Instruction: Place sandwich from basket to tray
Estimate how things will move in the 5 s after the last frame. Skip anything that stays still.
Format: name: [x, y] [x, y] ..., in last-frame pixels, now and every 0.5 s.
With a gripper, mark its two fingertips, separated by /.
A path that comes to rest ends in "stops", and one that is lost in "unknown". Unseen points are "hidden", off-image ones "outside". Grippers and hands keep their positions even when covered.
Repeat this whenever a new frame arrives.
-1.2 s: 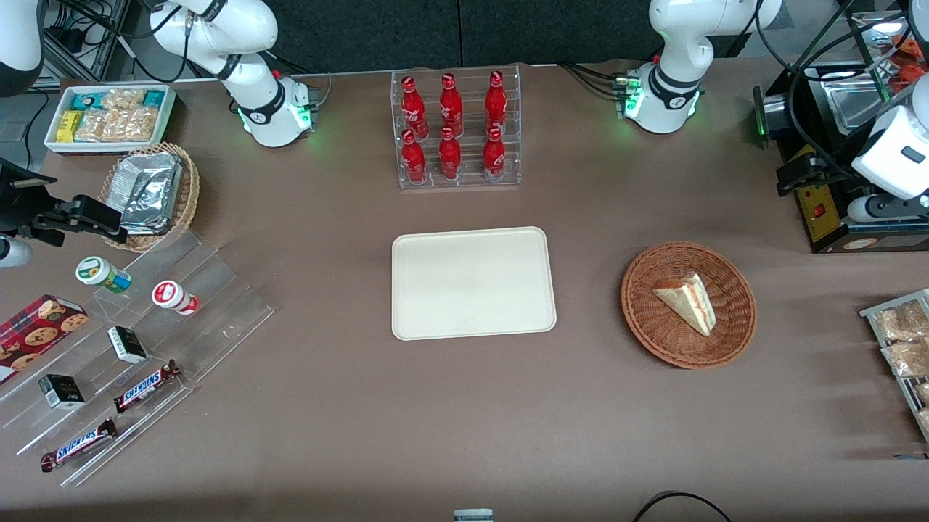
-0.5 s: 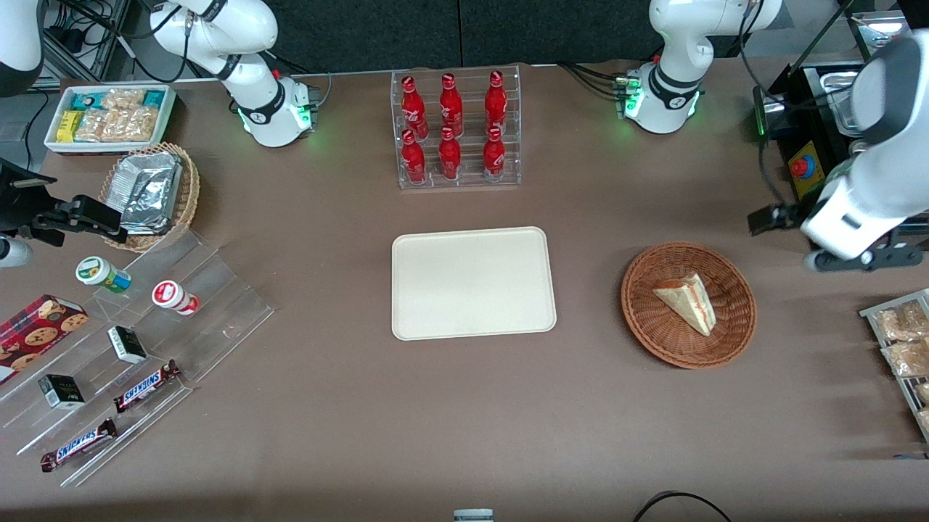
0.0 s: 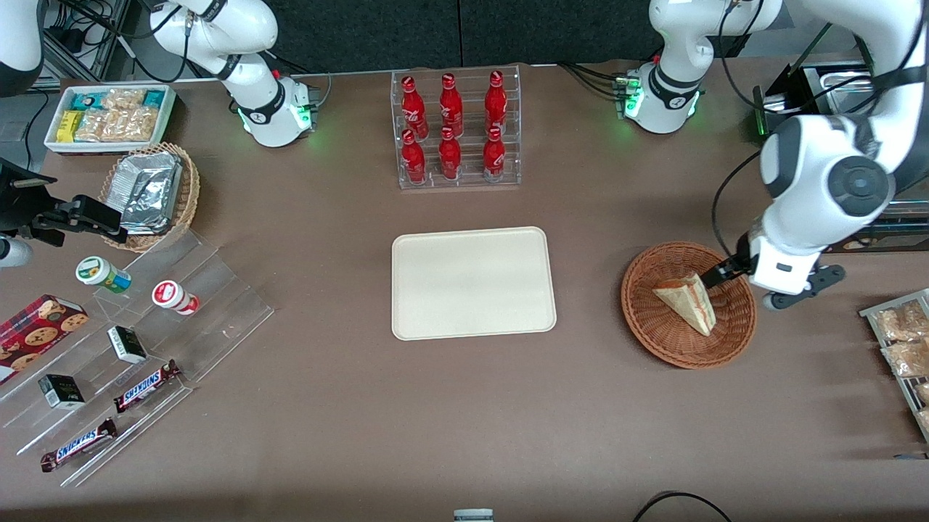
triangular sandwich: [688, 302] [688, 302] [688, 302] [690, 302] [701, 291] [626, 274] [558, 279] [489, 283] [473, 285] stops
gripper: [710, 283]/[750, 263] [687, 298]/[718, 275] [676, 302]/[704, 281] [684, 297]/[693, 290] [702, 277]/[707, 273] [620, 254]/[627, 251] [528, 257]/[535, 256] [479, 267]/[485, 266] [471, 268]/[477, 268] [464, 270]/[479, 270] [453, 273]/[493, 270]

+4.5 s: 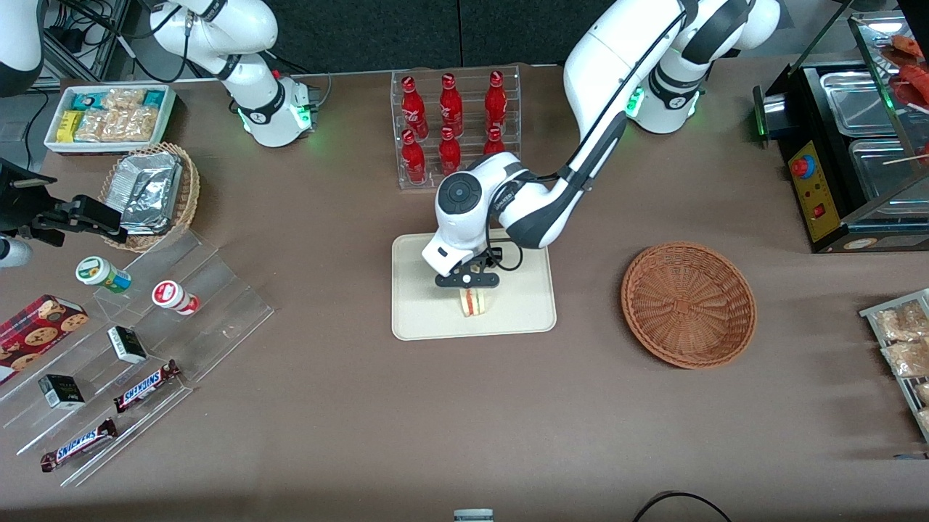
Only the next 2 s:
gripper: [462, 271]/[480, 270] [455, 273]/[495, 269] [515, 272]/[560, 258] [623, 245]/[677, 235] [721, 213]/[781, 211]

